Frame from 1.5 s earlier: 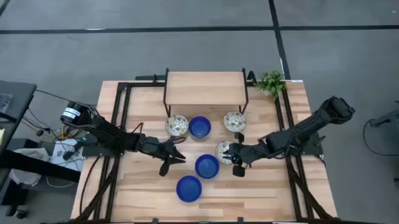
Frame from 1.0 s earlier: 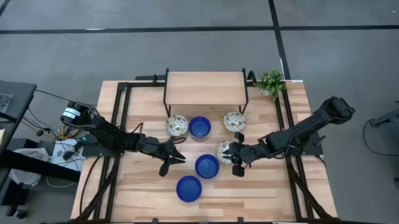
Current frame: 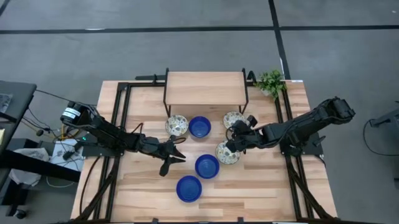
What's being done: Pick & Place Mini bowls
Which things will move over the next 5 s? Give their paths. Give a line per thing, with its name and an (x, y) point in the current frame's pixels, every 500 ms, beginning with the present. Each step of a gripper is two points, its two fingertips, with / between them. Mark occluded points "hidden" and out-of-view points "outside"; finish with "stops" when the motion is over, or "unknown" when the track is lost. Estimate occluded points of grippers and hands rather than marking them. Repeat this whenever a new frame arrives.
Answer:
robot's left gripper: (186, 158)/(186, 160) (183, 153)/(183, 156) (180, 138)/(181, 141) (179, 140)/(180, 143) (175, 135)/(176, 140) (174, 134)/(175, 139) (173, 133)/(174, 138) (173, 132)/(174, 136) (173, 134)/(173, 138) (172, 133)/(173, 137) (173, 133)/(173, 133)
robot's right gripper: (230, 130)/(232, 127) (230, 136)/(231, 133) (229, 138)/(230, 135) (228, 140)/(229, 137) (227, 138)/(228, 136) stops

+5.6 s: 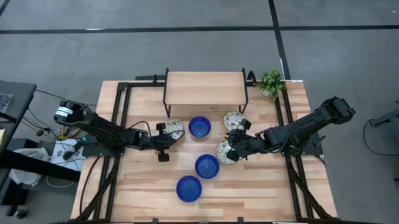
patterned mini bowl: (173, 130) (181, 129) (182, 111) (178, 85) (179, 81) (178, 81) (179, 82) stops
robot's left gripper: (175, 141)/(175, 142) (181, 142)/(181, 142) (184, 126)/(184, 126) (181, 95)/(181, 95) (182, 94)/(182, 95) (179, 93)/(179, 93) (181, 94)/(181, 95) (181, 93)/(181, 95) (180, 92)/(181, 97) (179, 88)/(180, 96) (180, 97)/(182, 105)

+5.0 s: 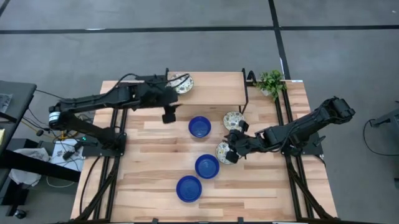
robot's left gripper: (180, 97)/(182, 105) (175, 134)/(176, 142) (175, 157)/(174, 165) (178, 161)/(177, 169) stops
robot's right gripper: (223, 141)/(224, 138) (225, 150)/(225, 147) (231, 145)/(233, 143) (233, 138)/(234, 135) (234, 139)/(236, 137) (235, 143)/(237, 139) (235, 148)/(238, 143) (235, 145)/(238, 141) (235, 143)/(239, 139) (233, 147)/(236, 142) (233, 147)/(236, 142)

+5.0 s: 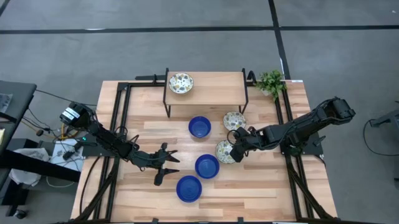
patterned mini bowl: (227, 152) (227, 152) (227, 152) (227, 152) (227, 154) (228, 156) (224, 155) (215, 150) (212, 148) (207, 147) (203, 152)
robot's left gripper: (180, 163)/(179, 171) (180, 163)/(179, 171) (180, 163)/(179, 171) (180, 163)/(179, 171) (180, 163)/(179, 171) (180, 163)/(179, 171) (180, 163)/(179, 171) (180, 163)/(179, 171) (182, 162)/(180, 170) (191, 155)/(191, 162) (193, 155)/(192, 162)
robot's right gripper: (233, 147)/(236, 142) (233, 147)/(236, 142) (233, 147)/(237, 143) (234, 146)/(236, 144) (234, 146)/(234, 146) (232, 147)/(232, 147) (230, 145)/(230, 145) (220, 139)/(220, 139) (217, 137)/(217, 137) (212, 139)/(212, 139) (207, 142)/(207, 142)

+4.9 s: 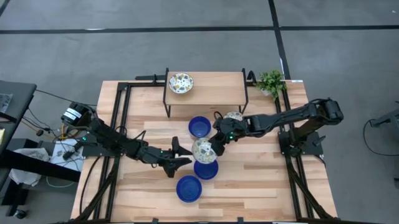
patterned mini bowl: (204, 151) (199, 154) (197, 155) (198, 155) (198, 156) (198, 156) (198, 156) (198, 156) (199, 155) stops
robot's left gripper: (193, 154)/(192, 161) (193, 157)/(190, 163) (192, 156)/(190, 163) (191, 158)/(190, 163) (191, 161)/(190, 163) stops
robot's right gripper: (209, 141)/(209, 141) (201, 146)/(201, 146) (201, 146)/(201, 146) (201, 147)/(201, 147) (201, 147)/(201, 147) (201, 147)/(201, 147) (201, 147)/(202, 147) (202, 148)/(202, 146) (203, 147)/(204, 145) (205, 147)/(207, 143) (211, 138)/(213, 134)

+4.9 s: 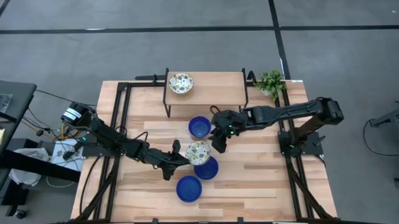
patterned mini bowl: (198, 153) (197, 149) (196, 146) (191, 120) (187, 95) (183, 75) (182, 78) (182, 80) stops
robot's left gripper: (190, 162)/(190, 162) (190, 159)/(190, 159) (190, 156)/(190, 156) (194, 151)/(194, 152) (191, 116)/(191, 116) (183, 87)/(183, 87) (183, 91)/(183, 91) (183, 91)/(183, 91) (182, 91)/(182, 92) (181, 88)/(182, 93) (180, 88)/(182, 93)
robot's right gripper: (209, 139)/(211, 134) (218, 140)/(219, 139) (224, 139)/(224, 139) (228, 140)/(228, 140) (228, 142)/(228, 142) (227, 140)/(227, 140) (227, 140)/(227, 140) (227, 140)/(227, 140) (227, 141)/(227, 141) (227, 141)/(227, 141) (234, 136)/(234, 136)

